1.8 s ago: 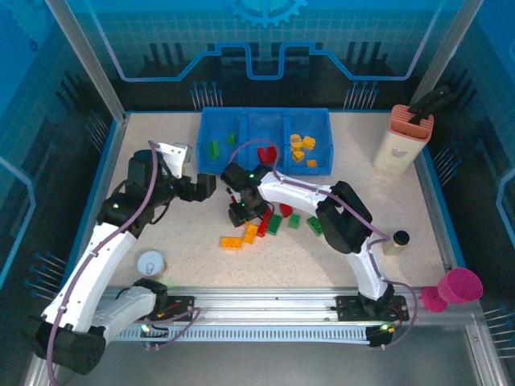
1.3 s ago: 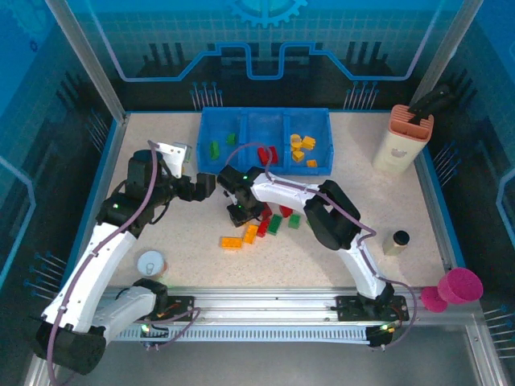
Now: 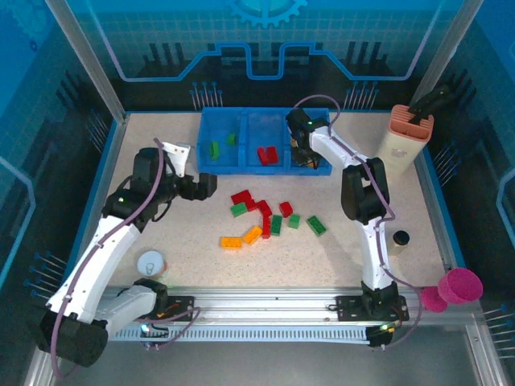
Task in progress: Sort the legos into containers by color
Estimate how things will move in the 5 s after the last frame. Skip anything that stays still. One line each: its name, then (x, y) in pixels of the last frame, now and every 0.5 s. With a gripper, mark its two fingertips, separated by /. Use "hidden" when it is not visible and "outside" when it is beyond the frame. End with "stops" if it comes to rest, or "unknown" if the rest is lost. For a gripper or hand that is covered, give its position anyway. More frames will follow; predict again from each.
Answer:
long yellow lego brick: (231, 242) (231, 242) (231, 242) (231, 242) (231, 242) hidden hidden hidden hidden (317, 148) hidden
long yellow lego brick: (253, 235) (253, 235) (253, 235) hidden (253, 235) (253, 235) hidden (264, 218) stops
long red lego brick: (266, 228) (266, 228) (266, 228) (266, 228) (266, 228) hidden hidden (277, 218) stops
robot's left gripper: (185, 171)/(213, 178) (184, 169)/(212, 175) (182, 168)/(211, 175) (180, 171)/(209, 178) (179, 171)/(208, 179) (178, 172)/(207, 180) (178, 174)/(207, 181) (177, 174)/(206, 181) (178, 175)/(207, 183) (191, 181)/(218, 192) (183, 181)/(211, 189)
robot's right gripper: (306, 162)/(314, 158) (304, 162)/(318, 155) (270, 187)/(283, 179) (236, 241)/(241, 226) (227, 256)/(228, 239) (231, 250)/(231, 239) (242, 238)/(243, 232) (298, 148)/(303, 144) (311, 136)/(316, 132) (307, 140)/(317, 133) (271, 175)/(277, 161)

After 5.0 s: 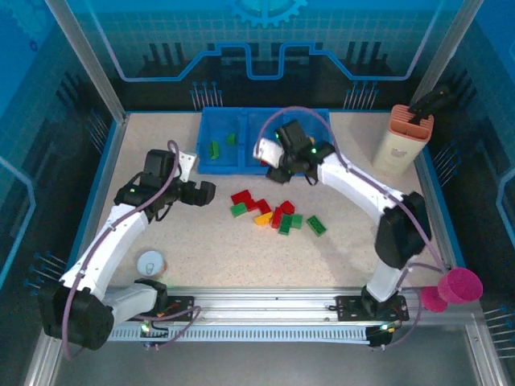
long yellow lego brick: (264, 218) (264, 218) hidden hidden (264, 220) hidden hidden (308, 141) (309, 142) (311, 146) (311, 146)
robot's left gripper: (184, 181)/(211, 189) (181, 179)/(208, 186) (182, 180)/(209, 187) (183, 181)/(210, 188) (183, 181)/(210, 188) (183, 181)/(210, 188) (183, 182)/(210, 189) (187, 186)/(214, 194) (201, 198)/(226, 210) (216, 204)/(238, 217) (221, 205)/(241, 221)
robot's right gripper: (271, 173)/(278, 159) (267, 233)/(266, 215) (260, 234)/(257, 218) (259, 232)/(257, 216) (259, 228)/(258, 222) (257, 214)/(257, 209) (306, 143)/(309, 140) (302, 126)/(305, 123) (302, 132)/(308, 127) (303, 137)/(311, 130) (298, 133)/(312, 123)

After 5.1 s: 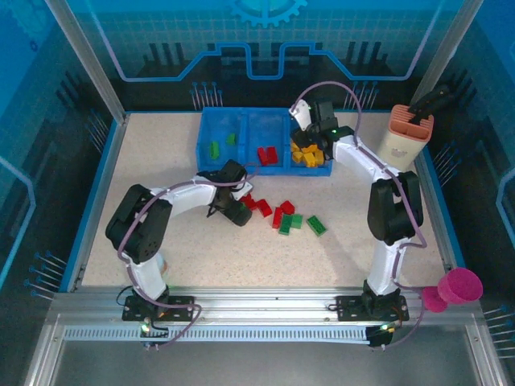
green lego brick: (238, 209) hidden hidden hidden hidden (224, 153) stops
robot's left gripper: (223, 202)/(242, 218) (229, 203)/(245, 217) (235, 206)/(243, 213) (232, 211)/(239, 217) (219, 140)/(228, 144) (217, 148)/(227, 150) (214, 147)/(226, 150) (207, 130)/(223, 133) (204, 140)/(222, 144) (204, 181)/(222, 186) (229, 213)/(247, 216)
robot's right gripper: (297, 134)/(311, 123) (299, 139)/(314, 127) (301, 139)/(316, 128) (305, 147)/(321, 135) (303, 190)/(323, 179) (295, 208)/(313, 201) (287, 213)/(304, 204) (284, 210)/(299, 201) (286, 208)/(292, 204) (273, 170)/(279, 165) (259, 152)/(265, 147)

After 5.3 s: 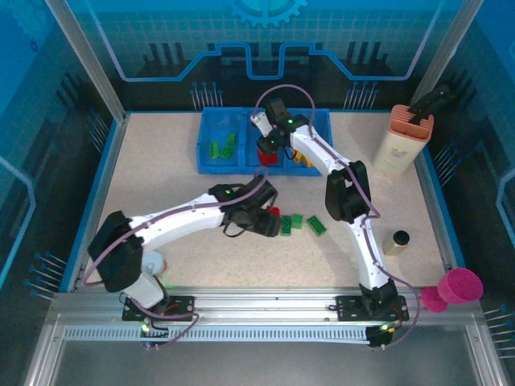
long green lego brick: (316, 226) hidden hidden hidden hidden hidden hidden hidden (228, 146) stops
robot's left gripper: (255, 223)/(274, 229) (300, 221)/(315, 235) (307, 217)/(319, 236) (309, 216)/(321, 236) (310, 218)/(321, 234) (309, 218)/(319, 231) (268, 147)/(283, 158) (219, 137)/(235, 142) (217, 136)/(233, 139) (213, 134)/(230, 136) (214, 140)/(231, 142)
robot's right gripper: (263, 148)/(268, 144) (256, 149)/(268, 140) (277, 141)/(294, 129) (319, 147)/(344, 138) (325, 153)/(349, 146) (327, 154)/(352, 147) (329, 169)/(354, 167) (293, 195)/(313, 190) (273, 207)/(292, 201) (266, 209)/(285, 202) (267, 209)/(286, 203)

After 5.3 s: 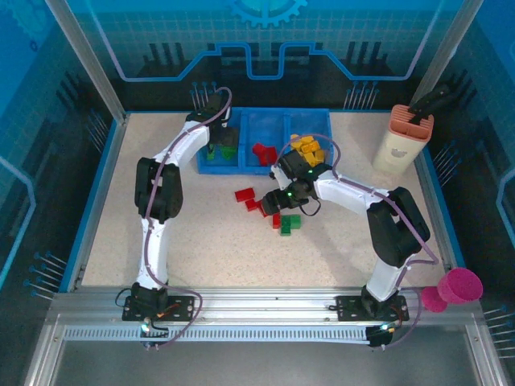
long red lego brick: (276, 218) (276, 218) (277, 218) (275, 194) (272, 169) (271, 150) stops
robot's left gripper: (213, 139)/(232, 140) (217, 137)/(231, 138) (214, 111)/(225, 111) (199, 135)/(211, 136) (185, 173)/(202, 174) (216, 200)/(234, 202) (249, 212)/(267, 217) (287, 212)/(306, 218) (296, 221)/(313, 228) (296, 221)/(311, 227) (297, 218)/(306, 221)
robot's right gripper: (268, 209)/(287, 203) (267, 211)/(286, 204) (272, 218)/(283, 214) (275, 212)/(280, 210) (269, 157)/(274, 154) (264, 144)/(269, 141) (261, 147)/(269, 142) (260, 141)/(272, 134) (274, 136)/(287, 130) (283, 141)/(295, 137) (282, 139)/(294, 135)

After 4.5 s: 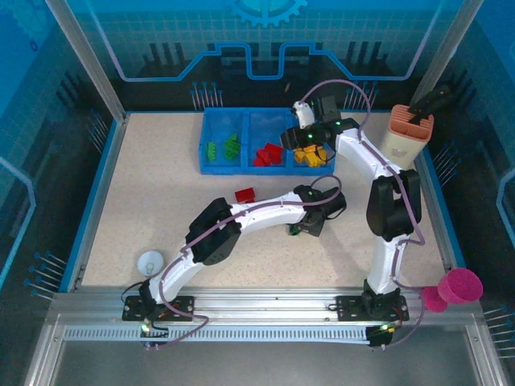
red lego brick: hidden hidden (263, 208) (263, 208) hidden hidden hidden hidden hidden (266, 147) (264, 146)
long green lego brick: (294, 225) (293, 225) (285, 227) stops
robot's left gripper: (296, 221)/(311, 227) (297, 218)/(306, 222) (280, 198)/(287, 201) (216, 135)/(224, 136) (214, 139)/(221, 139) (214, 134)/(225, 133) (213, 132)/(227, 132) (187, 133)/(208, 132) (174, 166)/(197, 166) (186, 195)/(208, 196) (212, 208)/(234, 212)
robot's right gripper: (283, 141)/(295, 137) (282, 139)/(294, 135) (296, 146)/(310, 143) (286, 181)/(300, 176) (259, 209)/(274, 202) (257, 215)/(273, 205) (260, 213)/(268, 208) (267, 187)/(273, 183) (259, 142)/(266, 139) (264, 138)/(271, 134) (261, 138)/(271, 134)

